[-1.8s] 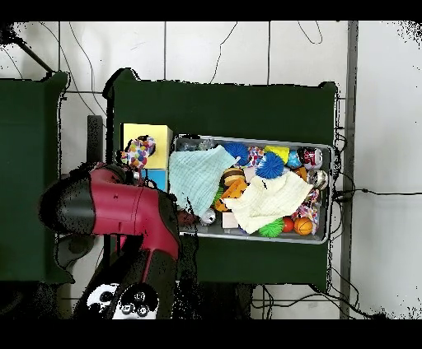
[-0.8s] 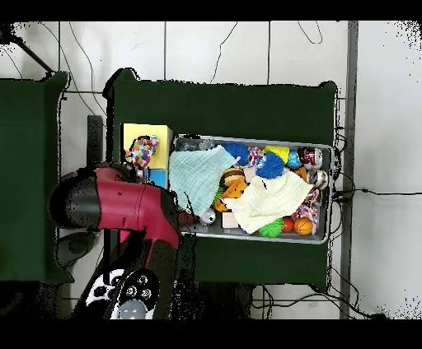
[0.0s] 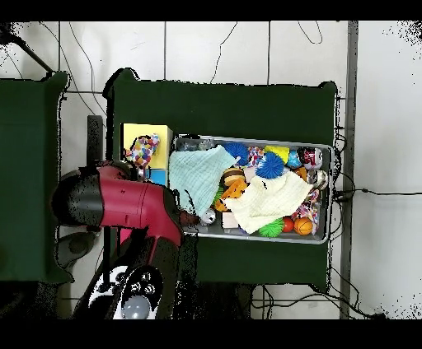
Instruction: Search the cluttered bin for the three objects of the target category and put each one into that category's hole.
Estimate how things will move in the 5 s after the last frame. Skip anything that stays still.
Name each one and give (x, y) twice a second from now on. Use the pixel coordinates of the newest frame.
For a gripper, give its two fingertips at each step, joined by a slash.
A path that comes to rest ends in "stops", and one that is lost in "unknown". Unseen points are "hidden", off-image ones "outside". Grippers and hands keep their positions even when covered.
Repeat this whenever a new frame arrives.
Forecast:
multicolored polka-dot fabric pouch: (143, 151) (141, 151) (132, 151) (128, 149) (133, 149) (136, 150) (139, 153) (140, 154) (136, 157) stops
gripper: (138, 164)/(138, 164) (136, 164)/(136, 164) (128, 164)/(128, 164) (123, 162)/(123, 162) (130, 160)/(130, 160) (132, 162)/(132, 162) (134, 166)/(134, 166) (135, 168)/(135, 168) (131, 169)/(131, 169) stops

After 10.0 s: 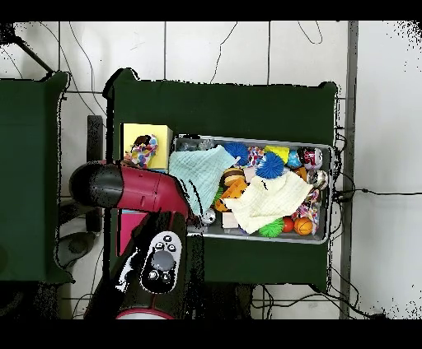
gripper: (137, 170)/(137, 170) (137, 169)/(137, 169) (137, 169)/(137, 169) (137, 169)/(137, 169) (137, 169)/(137, 169) (137, 168)/(137, 168) (137, 168)/(137, 168) (138, 167)/(138, 167) (138, 167)/(138, 167) (138, 167)/(138, 167) (141, 154)/(141, 154)

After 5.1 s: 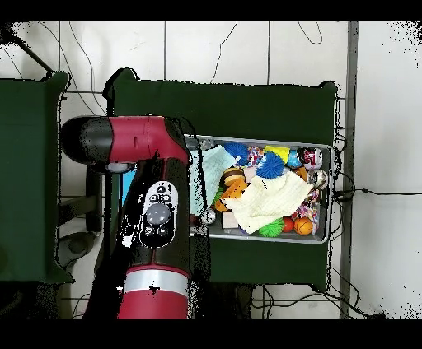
multicolored polka-dot fabric pouch: hidden (151, 123) (157, 119) (159, 117) (160, 119) (158, 121) (153, 122) stops
gripper: (142, 151)/(142, 151) (147, 143)/(147, 143) (153, 130)/(153, 130) (155, 129)/(155, 129) (155, 132)/(155, 132) (153, 134)/(153, 134) (147, 137)/(147, 137) (145, 138)/(145, 138) (146, 136)/(146, 136) (146, 134)/(146, 134) (149, 142)/(149, 142)

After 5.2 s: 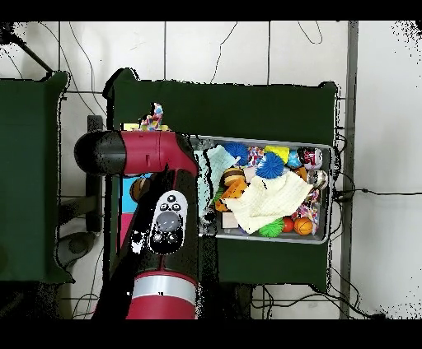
multicolored polka-dot fabric pouch: (150, 122) (150, 125) (150, 125) (149, 130) (149, 131) (148, 136) (148, 140) (149, 142) stops
pink plastic bowl: hidden hidden hidden hidden hidden hidden hidden hidden (45, 128) (66, 77) (70, 73)

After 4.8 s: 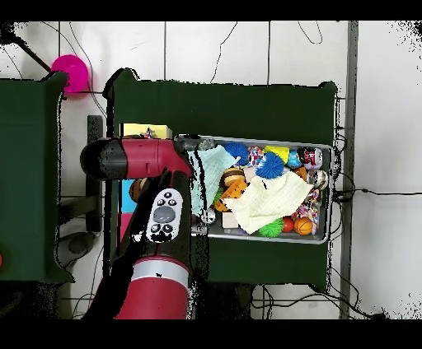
gripper: (145, 144)/(155, 143) (143, 145)/(154, 144) (143, 145)/(154, 145) (141, 146)/(153, 146) (141, 148)/(152, 147) (144, 148)/(149, 148) (144, 146)/(144, 146) (142, 143)/(142, 143) (146, 140)/(146, 140) stops

